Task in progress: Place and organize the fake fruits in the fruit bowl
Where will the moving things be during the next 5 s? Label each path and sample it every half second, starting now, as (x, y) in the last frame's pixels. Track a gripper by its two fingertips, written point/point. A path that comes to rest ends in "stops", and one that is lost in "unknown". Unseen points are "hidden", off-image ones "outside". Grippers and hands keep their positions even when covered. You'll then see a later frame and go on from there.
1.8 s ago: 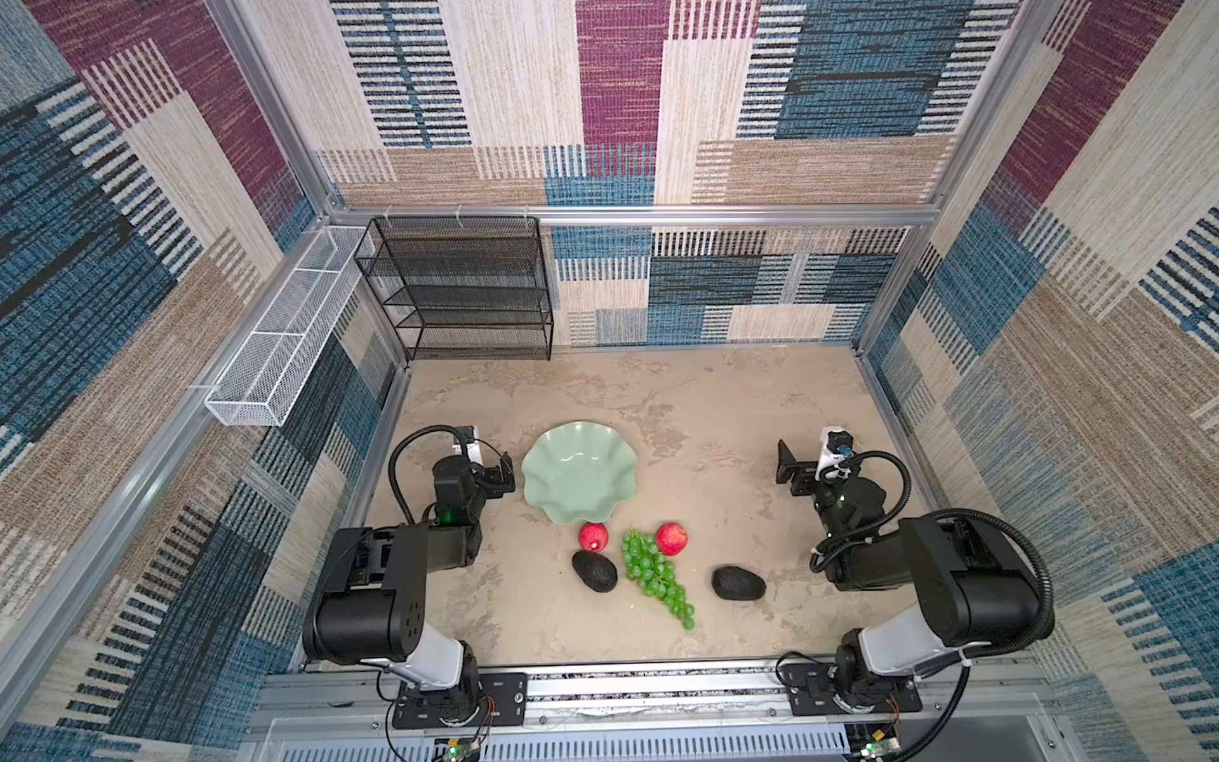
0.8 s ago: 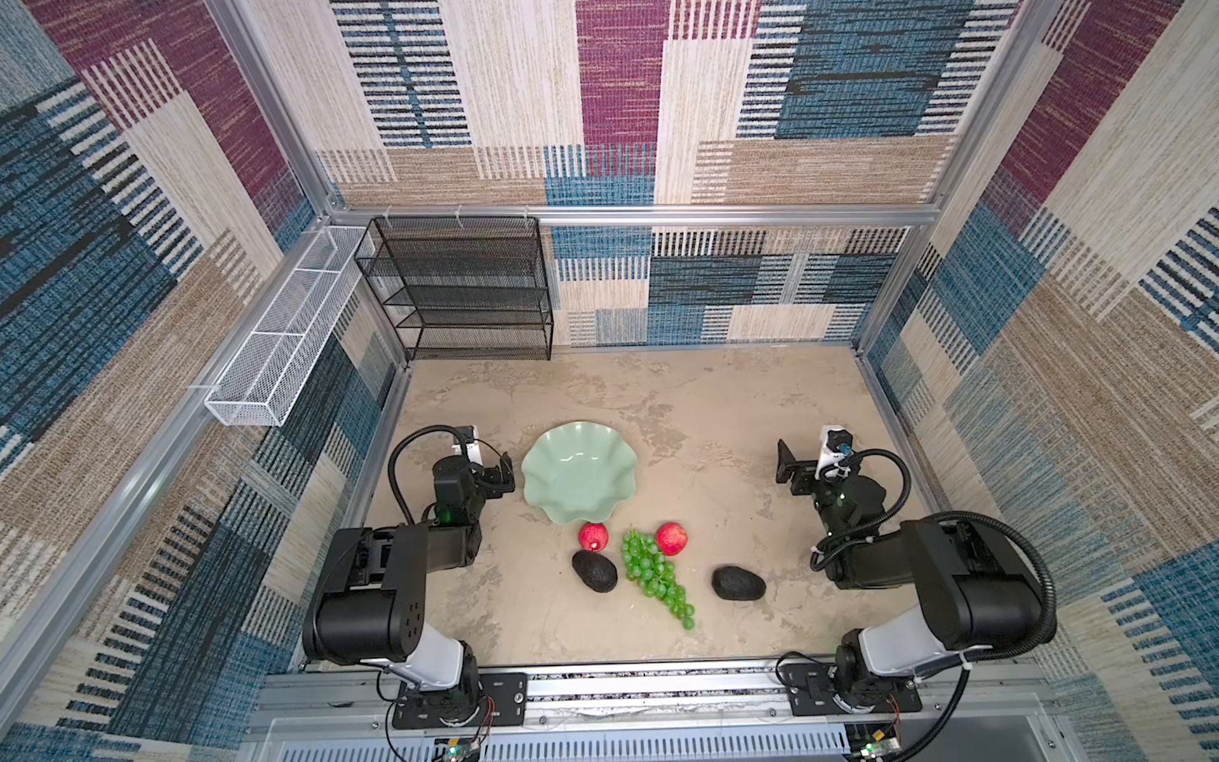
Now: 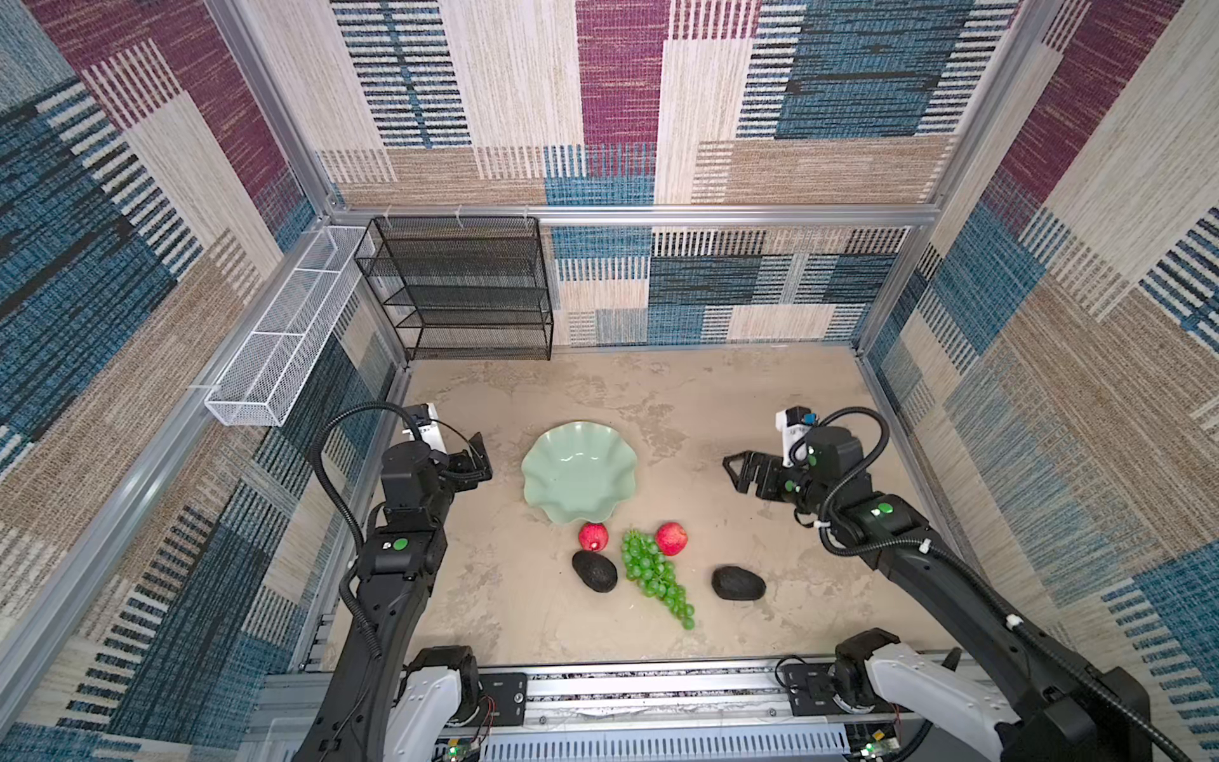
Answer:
dark avocado: (739, 583) (739, 583) (738, 583) (719, 559) (674, 500) (629, 440) (583, 446) (585, 471) stops
robot's left gripper: (424, 446)/(479, 436) (432, 443)/(486, 433) (432, 443)/(486, 433) (434, 444)/(488, 435) (434, 445)/(487, 436) (431, 448)/(484, 437) (427, 448)/(480, 436) (425, 449)/(478, 436) (421, 453)/(471, 439) (497, 500)/(538, 488) (557, 572)/(602, 562)
robot's right gripper: (726, 461)/(767, 468) (727, 551)/(773, 575) (709, 572)/(752, 600) (701, 557)/(739, 581) (701, 518)/(723, 525) (613, 425)/(635, 424) (561, 438)/(580, 432) (568, 467)/(586, 461) (559, 457)/(589, 448) (638, 395)/(680, 390) (686, 428)/(727, 426)

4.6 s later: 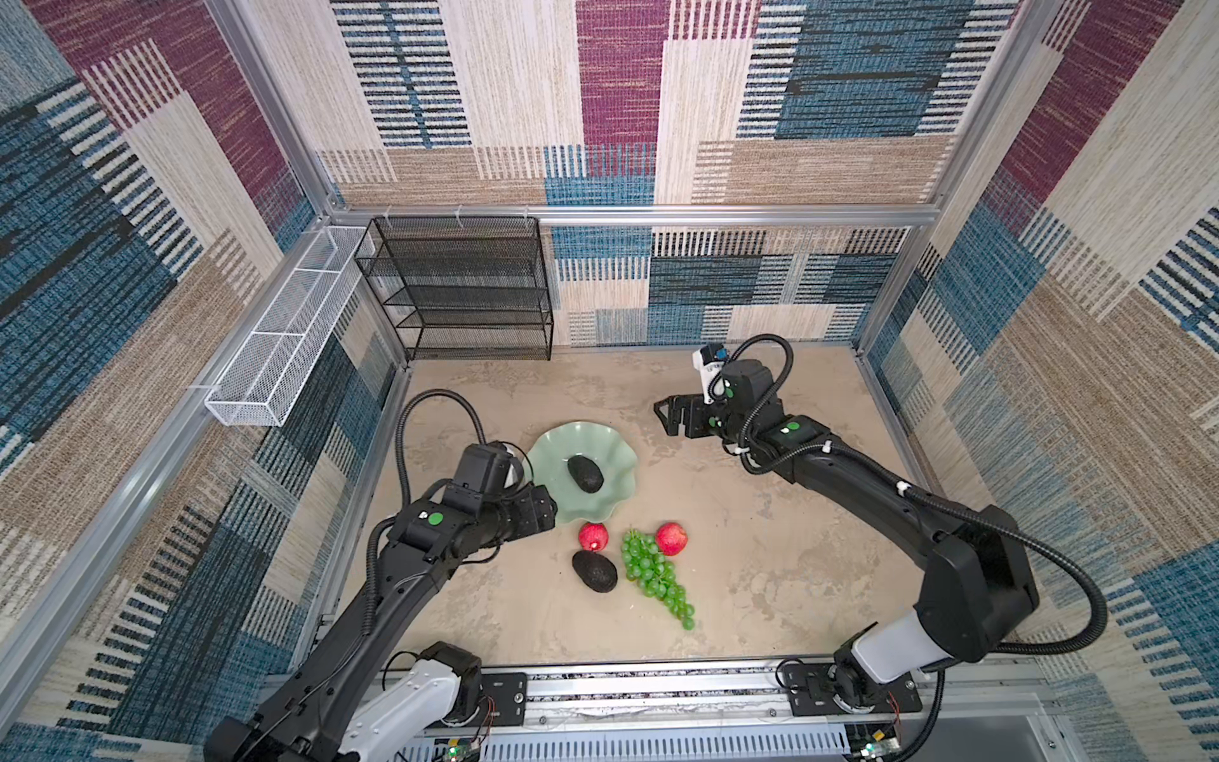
dark avocado: (594, 570) (594, 570) (594, 570) (588, 571) (555, 524) (560, 482) stops
robot's left gripper: (516, 520)/(556, 508) (561, 574)/(607, 564) (578, 581)/(620, 569) (574, 585)/(606, 577) (534, 543)/(565, 530) (548, 491)/(578, 484) (551, 497)/(580, 491) (552, 492)/(586, 484) (493, 446)/(537, 434) (457, 452)/(504, 437) (455, 453)/(504, 439)
robot's right gripper: (656, 406)/(697, 402) (688, 430)/(730, 429) (696, 440)/(738, 438) (696, 445)/(738, 443) (695, 447)/(736, 445) (699, 453)/(740, 452) (700, 459)/(741, 458) (698, 465)/(739, 464) (662, 524)/(699, 515) (655, 539)/(689, 537) (658, 529)/(680, 530)

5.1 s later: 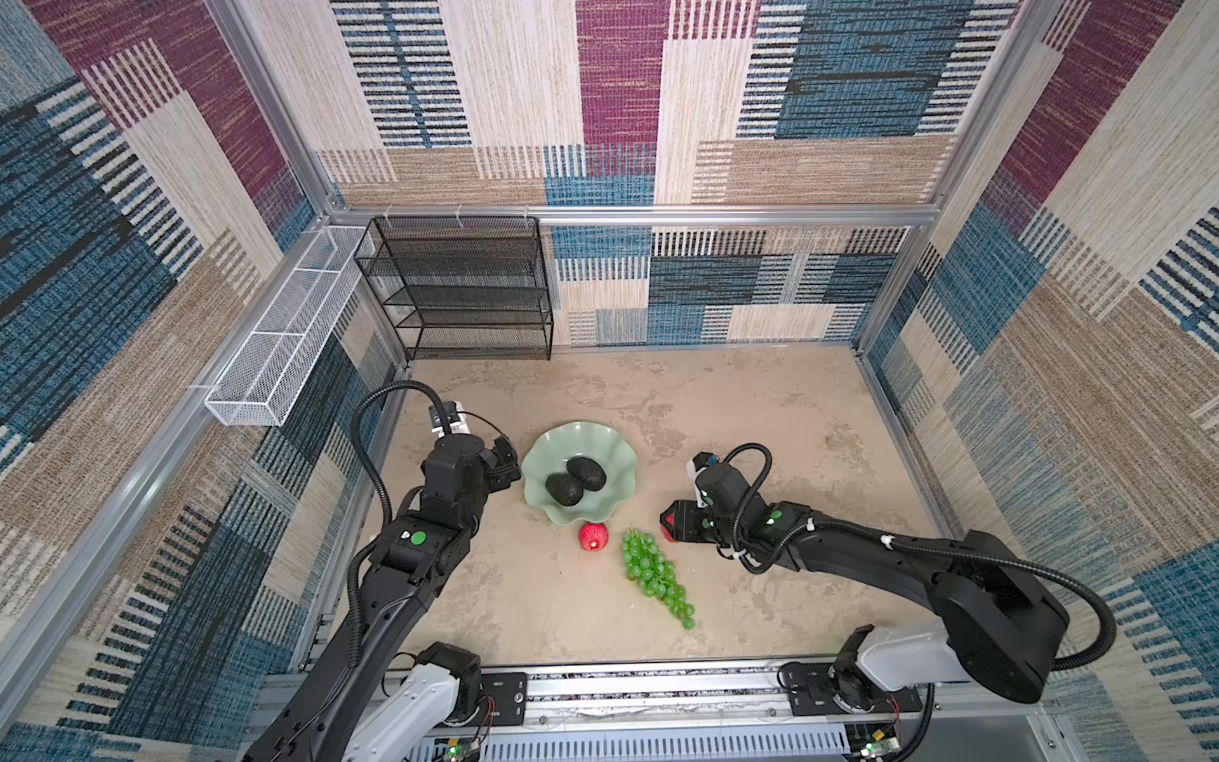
red apple: (676, 522) (638, 453) (606, 488) (598, 492) stops
red pomegranate: (592, 537) (592, 537) (592, 537) (592, 537) (592, 537) (592, 537) hidden hidden hidden (558, 476) hidden
robot's left gripper: (456, 453)/(505, 439) (448, 459)/(496, 444) (441, 474)/(489, 457) (460, 477)/(503, 460) (530, 527)/(570, 521) (560, 547)/(602, 547) (577, 539)/(619, 539) (581, 537)/(618, 537) (578, 545)/(602, 545) (546, 522)/(571, 520) (553, 459)/(575, 458)
robot's right gripper: (661, 518)/(684, 520) (622, 447)/(646, 445) (589, 483)/(612, 477) (580, 484)/(613, 475) (634, 436)/(676, 436) (678, 446)/(717, 454) (687, 446)/(726, 454) stops

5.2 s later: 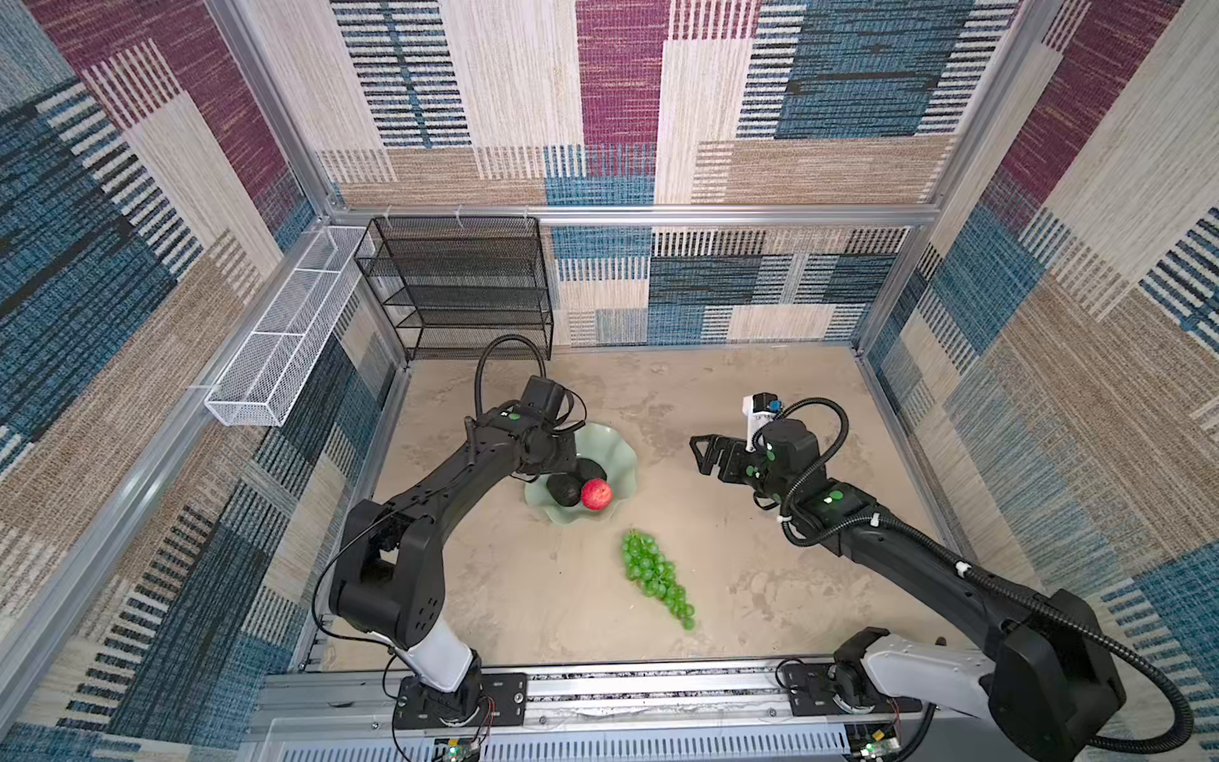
green grape bunch: (655, 575) (655, 575) (655, 575) (655, 575) (653, 575) (643, 571) (646, 562) (646, 560) (643, 550) (621, 499) (591, 462)
robot's left gripper: (551, 462)/(573, 460) (549, 472)/(576, 468) (527, 434)/(562, 427) (472, 424)/(518, 412) (446, 438)/(493, 422) (444, 441)/(490, 424) (444, 443)/(489, 426) (443, 444)/(487, 427) stops
robot's right gripper: (692, 441)/(733, 446) (693, 439)/(735, 443) (659, 513)/(696, 500) (637, 561)/(670, 533) (623, 569)/(647, 548) (621, 553)/(634, 543) (614, 544)/(646, 521) (618, 560)/(651, 539) (625, 548)/(635, 542) (613, 480)/(625, 474) (566, 445)/(579, 439)

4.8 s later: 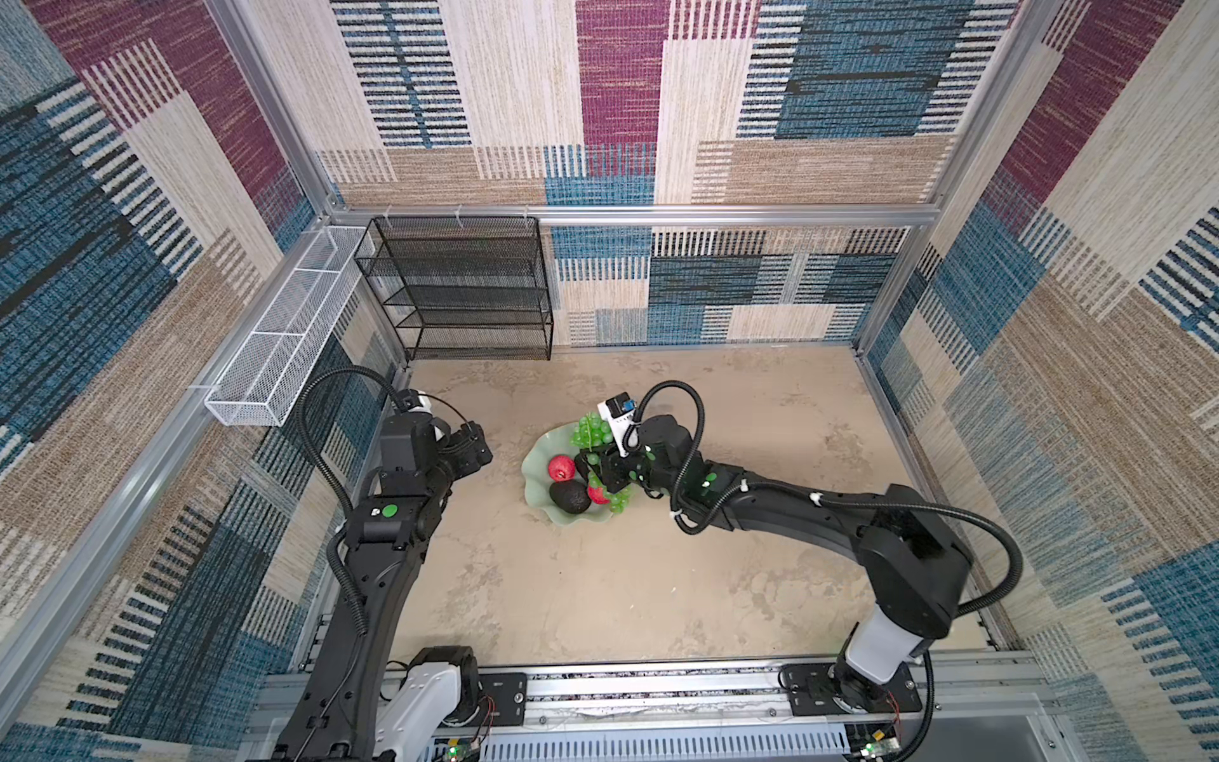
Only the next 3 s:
robot's left gripper: (436, 448)/(480, 429) (430, 447)/(475, 427) (429, 447)/(474, 426) (436, 458)/(486, 445) (452, 473)/(499, 466) (458, 461)/(505, 457) (461, 460)/(508, 457)
robot's right gripper: (582, 451)/(595, 444) (558, 455)/(583, 443) (565, 445)/(596, 427) (693, 414)/(734, 404) (793, 442)/(844, 451) (779, 450)/(828, 448) (780, 443)/(829, 441)

